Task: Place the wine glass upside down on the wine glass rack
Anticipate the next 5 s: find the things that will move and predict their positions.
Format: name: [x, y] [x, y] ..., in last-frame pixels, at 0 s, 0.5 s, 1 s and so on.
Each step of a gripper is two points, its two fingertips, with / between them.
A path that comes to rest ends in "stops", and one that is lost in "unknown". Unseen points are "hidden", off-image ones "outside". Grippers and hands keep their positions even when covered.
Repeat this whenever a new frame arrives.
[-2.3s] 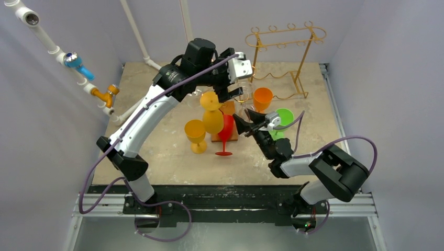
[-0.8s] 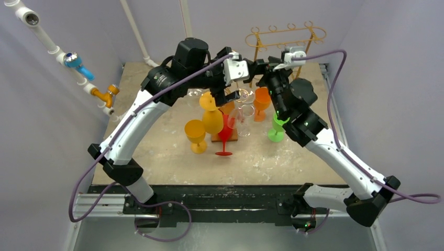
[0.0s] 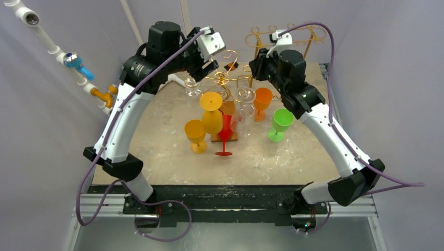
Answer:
yellow wine glass: [212, 114] [212, 114] [212, 114] [212, 114] [211, 114] [210, 114] [210, 114] [207, 113] [203, 109] [198, 102] [198, 104]
clear flute glass: [240, 110] [240, 110] [240, 110] [240, 110] [240, 110] [240, 112] [240, 112] [237, 115] [234, 114] [229, 111] [228, 112]
robot's left gripper: [205, 50]/[214, 68] [213, 61]/[221, 77] [214, 70]/[220, 84] [215, 71]/[220, 82] [215, 71]/[220, 81] [218, 70]/[222, 80] [221, 71]/[225, 80] [221, 72]/[225, 81] [222, 70]/[225, 79] [225, 67]/[228, 75] [224, 67]/[228, 77]
robot's right gripper: [250, 62]/[255, 62] [250, 67]/[255, 67] [248, 68]/[255, 68] [254, 66]/[261, 66] [253, 69]/[257, 69] [256, 72]/[257, 72] [258, 74]/[258, 74] [258, 78]/[259, 78] [253, 86]/[253, 87] [240, 111]/[241, 111] [252, 85]/[260, 85]

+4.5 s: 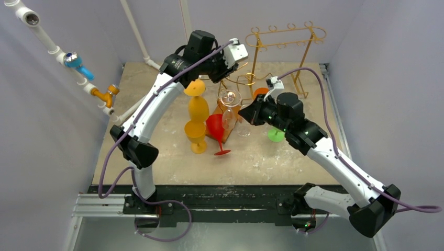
orange wine glass: [262, 103] [262, 103] [262, 103] [262, 103] [262, 103] [262, 103] [262, 103] [262, 102] [263, 101] [262, 101] [269, 91]
robot's left gripper: [225, 67]/[228, 75] [224, 68]/[228, 77] [223, 60]/[232, 81] [203, 50]/[217, 77] [189, 49]/[205, 76] [192, 56]/[206, 81] [193, 58]/[206, 83] [194, 59]/[207, 84] [194, 60]/[207, 85] [194, 60]/[207, 85] [198, 63]/[210, 88]
robot's right gripper: [240, 111]/[240, 111] [252, 86]/[260, 85] [250, 83]/[258, 83] [255, 75]/[272, 71] [261, 91]/[277, 90] [264, 89]/[274, 90] [265, 91]/[272, 92] [267, 97]/[272, 98] [270, 83]/[279, 85] [268, 92]/[275, 93] [279, 88]/[279, 88]

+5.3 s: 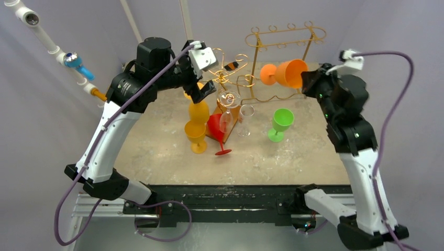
orange wine glass: [286, 73] [273, 68] [262, 65] [252, 66] [236, 72] [232, 87] [229, 89] [232, 86] [257, 81] [276, 81] [270, 83]
robot's left gripper: [204, 64]/[216, 89] [214, 63]/[226, 87] [225, 59]/[234, 74] [227, 52]/[228, 53] [211, 43]/[212, 45] [212, 52]/[213, 53] [217, 55]/[218, 57] [220, 51]/[220, 53] [213, 32]/[223, 65] [210, 46]/[224, 78] [211, 50]/[225, 81]
robot's right gripper: [305, 72]/[305, 72] [301, 58]/[301, 58] [286, 59]/[286, 59] [269, 73]/[277, 68] [269, 91]/[286, 79] [248, 81]/[257, 67] [230, 94]/[237, 78] [222, 102]/[229, 86] [237, 95]/[249, 83] [263, 91]/[278, 87] [257, 89]/[272, 84]

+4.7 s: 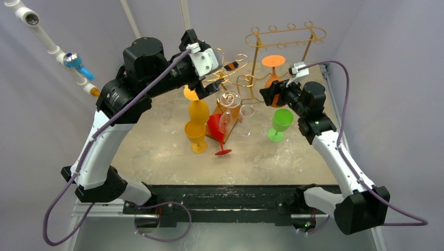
orange wine glass: [275, 83] [265, 83] [253, 83] [250, 84] [248, 86] [249, 87] [254, 84] [254, 84] [254, 87] [248, 91] [247, 92]
robot's left gripper: [210, 47]/[224, 79] [212, 52]/[225, 82] [211, 50]/[226, 79] [212, 49]/[227, 77] [214, 51]/[229, 76] [216, 53]/[230, 77] [216, 52]/[230, 77] [216, 52]/[230, 76] [216, 52]/[230, 76] [216, 56]/[229, 80] [223, 60]/[235, 82]
robot's right gripper: [262, 89]/[277, 85] [255, 89]/[269, 84] [244, 91]/[258, 82] [242, 93]/[255, 82] [241, 96]/[252, 84] [241, 98]/[252, 85] [244, 94]/[256, 82] [244, 94]/[259, 82] [247, 94]/[264, 82] [251, 99]/[268, 87] [259, 84]/[279, 72]

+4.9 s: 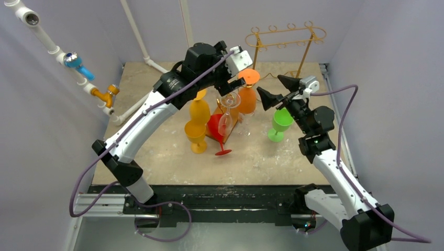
orange wine glass: [247, 92] [247, 92] [247, 92] [247, 92] [247, 92] [247, 92] [248, 94] [248, 97] [248, 100] stops
clear flute glass: [228, 112] [228, 112] [228, 112] [228, 112] [228, 112] [228, 112] [226, 114] [225, 116] [223, 119] stops
robot's left gripper: [223, 59]/[235, 81] [223, 56]/[236, 78] [210, 46]/[224, 68] [206, 62]/[214, 77] [204, 68]/[211, 84] [213, 75]/[218, 87] [212, 70]/[216, 79] [213, 67]/[217, 76] [214, 67]/[218, 76] [215, 64]/[221, 79] [215, 73]/[218, 88]
robot's right gripper: [259, 87]/[279, 75] [255, 62]/[274, 52] [248, 51]/[264, 45] [245, 51]/[254, 48] [242, 55]/[246, 54] [243, 55]/[245, 55] [246, 58]/[247, 57] [250, 60]/[251, 60] [253, 64]/[255, 64] stops

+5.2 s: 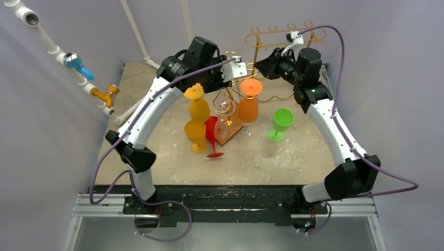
orange wine glass: [248, 101] [248, 107] [242, 109] [236, 111] [224, 110] [219, 108] [219, 108] [219, 109] [218, 109] [217, 109] [219, 105]
red wine glass: [213, 134] [215, 134] [217, 129] [219, 125] [213, 122] stops
yellow wine glass: [198, 103] [199, 99] [203, 91] [206, 83] [212, 76] [213, 73] [212, 73] [213, 72] [214, 71] stops
clear flute glass: [222, 119] [219, 117] [212, 109] [205, 101] [203, 95] [201, 93] [199, 91] [199, 88] stops
clear wine glass: [248, 122] [252, 126] [250, 130] [247, 133] [245, 137] stops
robot's left gripper: [215, 73]/[218, 86] [217, 73]/[219, 84] [219, 69]/[221, 78] [221, 65]/[223, 74] [228, 58]/[231, 67] [226, 51]/[231, 67] [217, 48]/[227, 70] [204, 50]/[216, 74] stops
robot's right gripper: [254, 65]/[256, 65] [260, 73]/[262, 72] [263, 80]/[265, 79] [262, 86]/[263, 85] [251, 95]/[252, 95] [246, 105]/[260, 101] [250, 116]/[266, 113] [251, 125]/[262, 124] [249, 130]/[256, 130] [250, 128]/[256, 127] [257, 128]/[257, 128]

